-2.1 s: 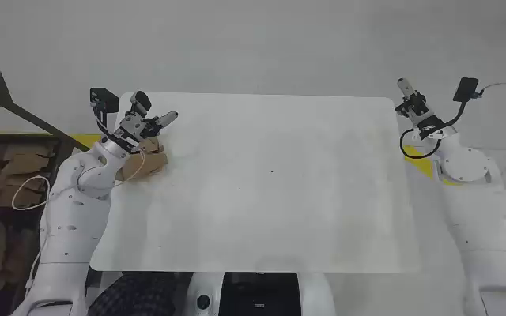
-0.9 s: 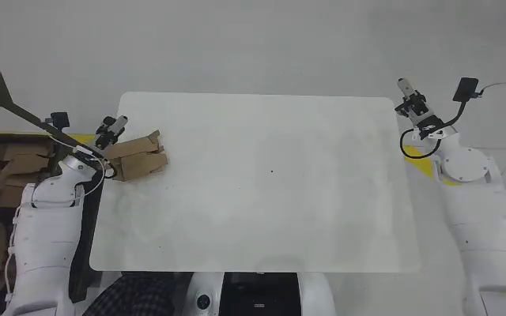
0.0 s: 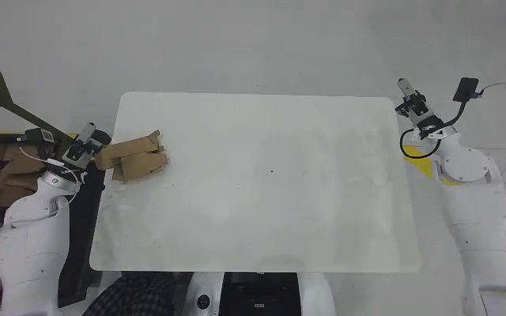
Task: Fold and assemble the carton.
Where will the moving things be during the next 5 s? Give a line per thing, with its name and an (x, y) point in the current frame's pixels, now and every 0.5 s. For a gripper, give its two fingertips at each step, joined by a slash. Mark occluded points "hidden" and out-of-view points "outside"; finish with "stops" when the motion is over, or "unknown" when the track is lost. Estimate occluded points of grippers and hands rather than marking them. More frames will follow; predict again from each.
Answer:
brown cardboard carton: (135, 156) (135, 156) (135, 156) (135, 156) (135, 156) (133, 153) (138, 141) (146, 127) (189, 126) (214, 131) (231, 137)
robot's left gripper: (104, 132)/(91, 124) (75, 151)/(57, 136) (89, 165)/(80, 144) (95, 161)/(93, 143) (102, 158)/(100, 146) (99, 149)/(99, 149) (83, 133)/(83, 133) (106, 107)/(106, 107) (157, 97)/(157, 97) (192, 101)/(191, 101) (192, 102)/(192, 102)

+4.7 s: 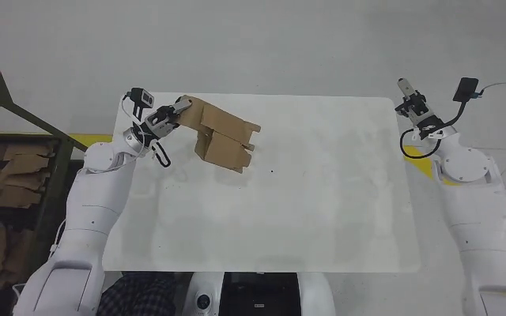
brown cardboard carton: (221, 133) (237, 140) (254, 147) (264, 151) (265, 150) (265, 150) (265, 150) (265, 150) (265, 150) (264, 150) (272, 143)
robot's left gripper: (192, 101)/(192, 101) (194, 106)/(194, 106) (239, 109)/(239, 109) (251, 110)/(251, 110) stops
robot's right gripper: (402, 79)/(402, 99) (402, 79)/(402, 99) (402, 79)/(402, 99) (402, 79)/(402, 99) (394, 93)/(393, 111) (345, 127)/(346, 138) (316, 151)/(312, 160) (315, 151)/(309, 159) (294, 153)/(290, 161) (289, 153)/(289, 155) (296, 153)/(296, 153)

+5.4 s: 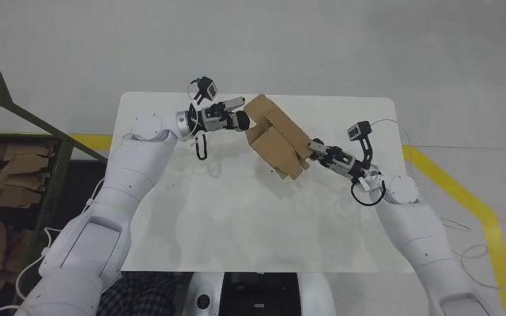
brown cardboard carton: (278, 137) (285, 123) (282, 117) (284, 116) (285, 115) (280, 119) (281, 143) (286, 167) (289, 171) (299, 152) (309, 130)
robot's left gripper: (248, 121)/(242, 100) (248, 122)/(241, 99) (252, 126)/(248, 104) (265, 134)/(266, 116) (270, 126)/(270, 125) (262, 126)/(262, 126) (261, 146)/(261, 146) (266, 168)/(266, 168) (269, 169)/(269, 169) (256, 138)/(253, 124) (255, 133)/(252, 116)
robot's right gripper: (308, 144)/(308, 144) (314, 134)/(313, 135) (309, 129)/(309, 129) (311, 131)/(311, 131) (309, 134)/(309, 134) (334, 126)/(327, 136) (332, 138)/(322, 148) (317, 152)/(308, 160) (303, 161)/(303, 162) (317, 144)/(316, 144) (326, 132)/(326, 132)

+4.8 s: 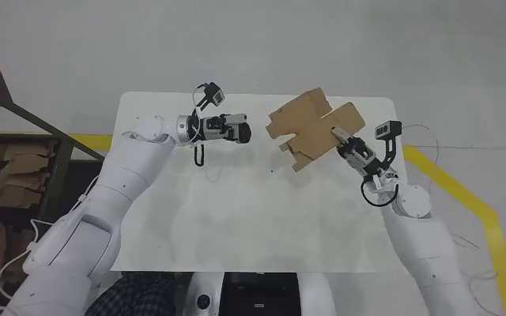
brown cardboard carton: (313, 127) (304, 134) (301, 134) (301, 135) (296, 140) (292, 140) (292, 142) (293, 141) (297, 137) stops
robot's left gripper: (250, 134)/(245, 118) (262, 134)/(263, 118) (269, 130)/(271, 118) (272, 125)/(272, 125) (264, 130)/(264, 130) (260, 131)/(260, 131) (260, 132)/(260, 131) (261, 132)/(261, 131) (257, 131)/(253, 118) (257, 136)/(249, 117) (258, 132)/(249, 112)
robot's right gripper: (332, 128)/(332, 128) (320, 137)/(319, 137) (318, 136)/(318, 136) (319, 135)/(319, 136) (347, 130)/(327, 146) (343, 137)/(323, 151) (323, 146)/(320, 148) (320, 147)/(319, 148) (326, 144)/(326, 144) stops

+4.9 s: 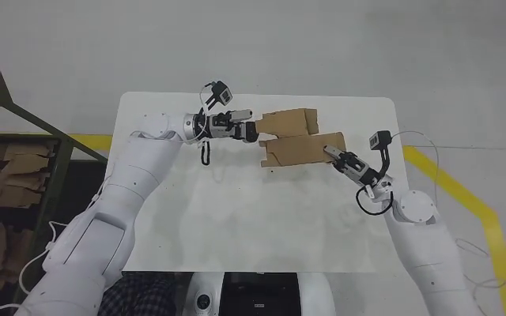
brown cardboard carton: (298, 138) (297, 137) (298, 137) (299, 137) (299, 139) (296, 140) (295, 140) (296, 138) (297, 136) (291, 137) (284, 146)
robot's left gripper: (258, 133)/(250, 113) (261, 128)/(251, 109) (260, 130)/(252, 110) (261, 128)/(253, 109) (264, 129)/(257, 109) (266, 129)/(262, 110) (265, 127)/(266, 109) (270, 123)/(272, 116) (271, 122)/(271, 121) (271, 121)/(271, 121) (272, 132)/(272, 132)
robot's right gripper: (324, 146)/(324, 147) (320, 148)/(320, 149) (323, 146)/(323, 146) (324, 147)/(324, 148) (322, 148)/(322, 148) (322, 148)/(322, 148) (320, 149)/(320, 149) (321, 147)/(321, 147) (323, 146)/(323, 146) (330, 141)/(328, 148) (351, 136)/(339, 148)

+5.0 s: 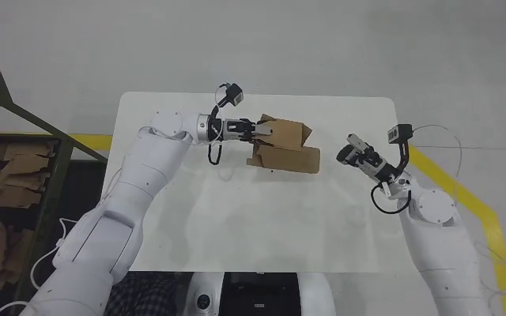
brown cardboard carton: (284, 146) (285, 158) (287, 159) (289, 160) (290, 160) (294, 164) (296, 165) (298, 165) (296, 166) (294, 167) (298, 164)
robot's left gripper: (272, 132)/(272, 132) (276, 144)/(276, 144) (279, 147)/(279, 147) (280, 146)/(280, 145) (281, 147)/(281, 146) (282, 150)/(282, 149) (276, 150)/(278, 144) (274, 146)/(273, 135) (282, 146)/(281, 136) (286, 148)/(287, 137) (285, 143)/(286, 131)
robot's right gripper: (351, 136)/(339, 148) (329, 148)/(319, 152) (320, 152)/(312, 154) (312, 155)/(306, 158) (305, 156)/(300, 159) (300, 156)/(298, 158) (300, 156)/(300, 156) (297, 156)/(297, 156) (294, 156)/(294, 156) (290, 157)/(290, 157) (294, 155)/(294, 155)

